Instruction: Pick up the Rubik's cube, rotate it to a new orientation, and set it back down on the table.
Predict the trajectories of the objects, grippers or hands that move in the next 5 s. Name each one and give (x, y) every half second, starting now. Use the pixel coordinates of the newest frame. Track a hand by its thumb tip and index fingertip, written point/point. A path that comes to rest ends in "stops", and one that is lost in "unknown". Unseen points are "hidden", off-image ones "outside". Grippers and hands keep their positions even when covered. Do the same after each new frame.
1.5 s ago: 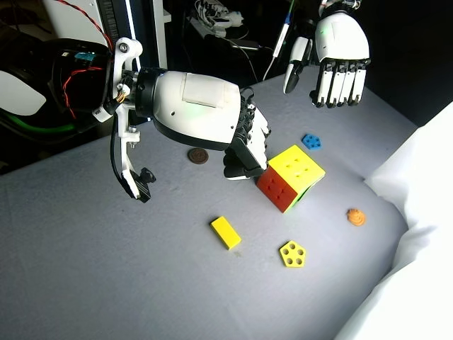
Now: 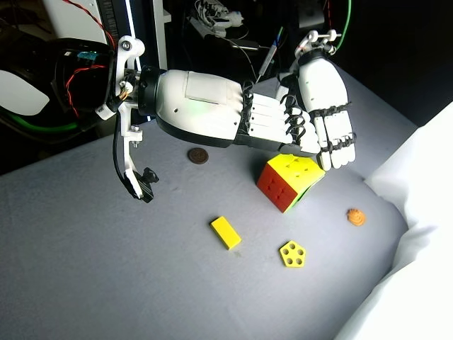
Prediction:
Rubik's cube: (291, 178) (291, 178) (291, 178) (291, 178) (291, 178) (291, 178) (291, 179) (290, 179) (287, 177) (282, 164) (276, 155)
left robot hand: (260, 131)/(316, 132) (260, 131)/(316, 131) (260, 131)/(316, 131) (260, 131)/(316, 130) (259, 129)/(315, 128) (259, 128)/(316, 126) (258, 128)/(313, 126) (258, 127)/(314, 124) (256, 129)/(311, 127) (244, 127)/(297, 121) (237, 135)/(281, 126)
right robot hand: (277, 124)/(326, 168) (276, 133)/(325, 176) (274, 142)/(325, 185) (273, 151)/(324, 193) (271, 156)/(324, 196) (269, 158)/(326, 200) (267, 160)/(323, 202) (270, 161)/(322, 201) (268, 158)/(311, 193) (265, 139)/(308, 181) (263, 124)/(301, 174)

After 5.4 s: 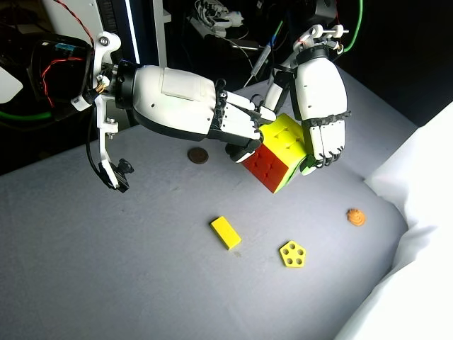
Rubik's cube: (277, 153) (278, 153) (280, 152) (282, 152) (285, 151) (288, 151) (291, 150) (293, 150) (294, 152) (293, 153) (290, 153)
left robot hand: (239, 136)/(274, 119) (241, 141)/(268, 129) (241, 142)/(265, 132) (241, 144)/(262, 134) (243, 145)/(261, 136) (245, 146)/(264, 138) (248, 148)/(266, 140) (251, 150)/(267, 143) (252, 153)/(267, 146) (250, 156)/(266, 149) (248, 159)/(267, 152)
right robot hand: (264, 123)/(304, 173) (263, 125)/(305, 173) (263, 128)/(307, 173) (263, 130)/(308, 172) (265, 132)/(311, 172) (268, 133)/(315, 171) (272, 134)/(319, 171) (274, 134)/(322, 171) (273, 134)/(323, 171) (272, 134)/(323, 172) (269, 133)/(318, 172)

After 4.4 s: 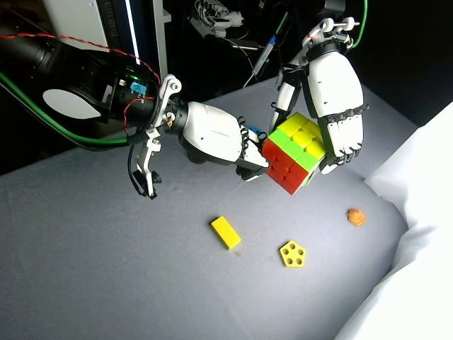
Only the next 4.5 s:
Rubik's cube: (294, 153) (291, 153) (288, 153) (285, 154) (274, 160) (269, 163) (267, 166) stops
left robot hand: (251, 156)/(265, 149) (248, 158)/(267, 151) (246, 161)/(268, 154) (243, 163)/(269, 157) (245, 154)/(294, 157) (247, 152)/(299, 156) (247, 150)/(300, 154) (247, 150)/(299, 153) (247, 148)/(297, 152) (244, 146)/(280, 152)
right robot hand: (273, 134)/(323, 171) (270, 133)/(319, 172) (267, 132)/(315, 172) (264, 131)/(311, 173) (259, 135)/(296, 175) (256, 137)/(290, 177) (254, 136)/(294, 182) (250, 132)/(296, 185) (248, 128)/(302, 181) (255, 122)/(311, 164)

